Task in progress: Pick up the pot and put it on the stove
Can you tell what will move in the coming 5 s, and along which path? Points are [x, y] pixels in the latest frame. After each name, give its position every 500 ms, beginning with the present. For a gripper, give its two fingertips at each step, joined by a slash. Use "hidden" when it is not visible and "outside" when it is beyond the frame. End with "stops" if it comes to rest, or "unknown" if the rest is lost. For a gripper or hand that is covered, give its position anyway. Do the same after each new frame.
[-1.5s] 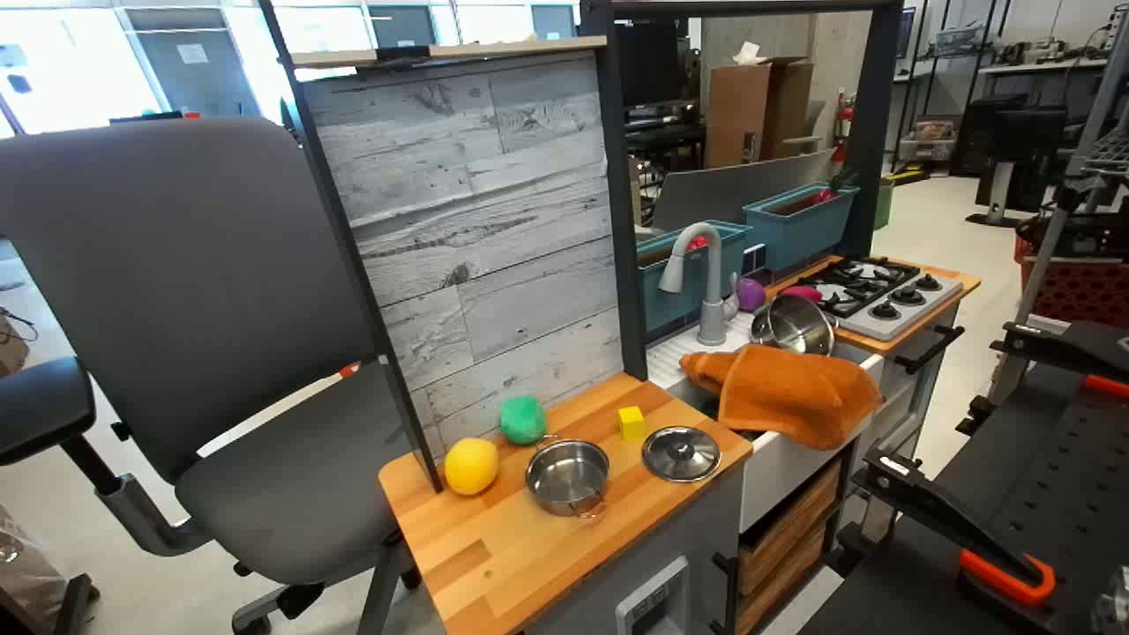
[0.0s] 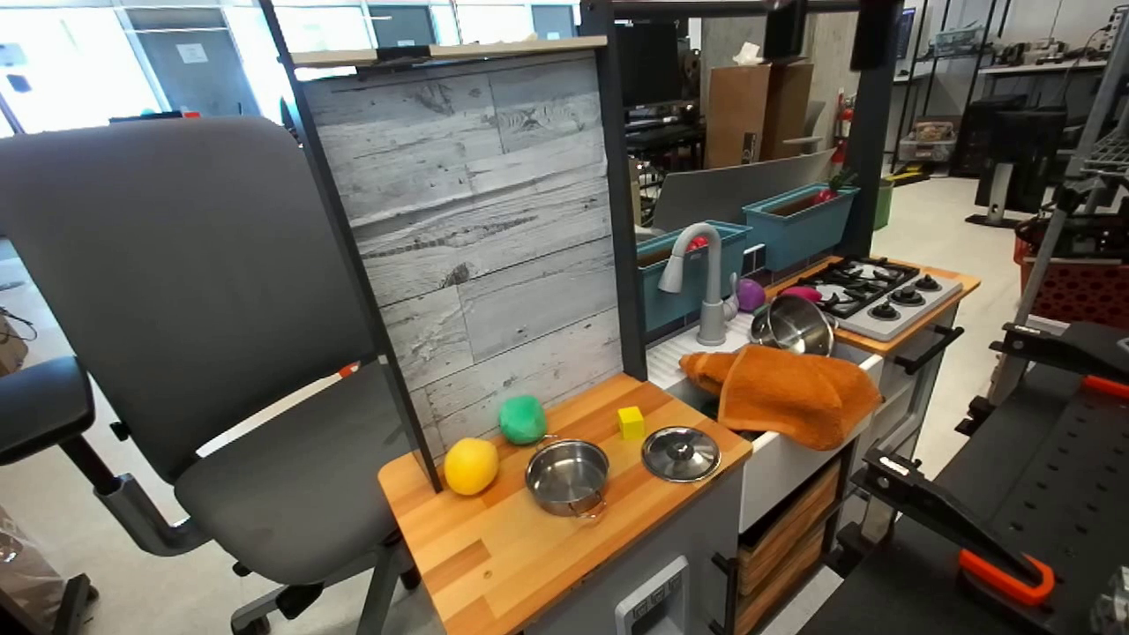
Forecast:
large steel pot: [792, 330] [792, 330] [792, 330] [792, 330] [792, 330] [790, 329] [794, 330] [795, 328] [804, 322] [822, 314] [819, 292]
gripper: [866, 69]/[788, 62] [812, 170]/[737, 178] [831, 223]/[765, 236] [845, 294]/[779, 310] [811, 316]/[750, 316] [796, 281]/[743, 273] [807, 304]/[759, 297] [793, 308]/[763, 302] [776, 305]/[771, 304] [789, 301]/[785, 301] [795, 270]/[792, 269]

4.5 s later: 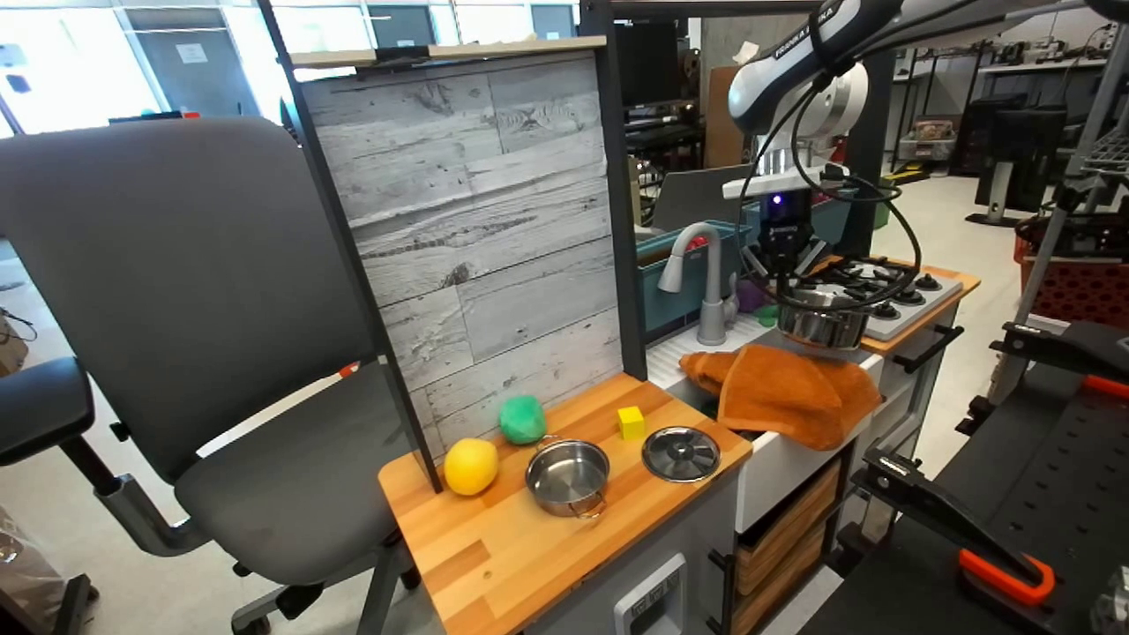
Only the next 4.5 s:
large steel pot: [822, 316] [819, 293] [817, 291] [812, 293] [808, 270] [815, 250] [827, 253] [830, 263] stops
gripper: [788, 303]/[784, 303] [795, 272]/[792, 271] [799, 266]/[797, 266] [802, 278]/[801, 278] [800, 247]/[799, 246] [817, 229]/[817, 228] [833, 235]/[833, 234] [833, 231]/[834, 226] [829, 227]/[831, 215] [826, 226]/[829, 213]

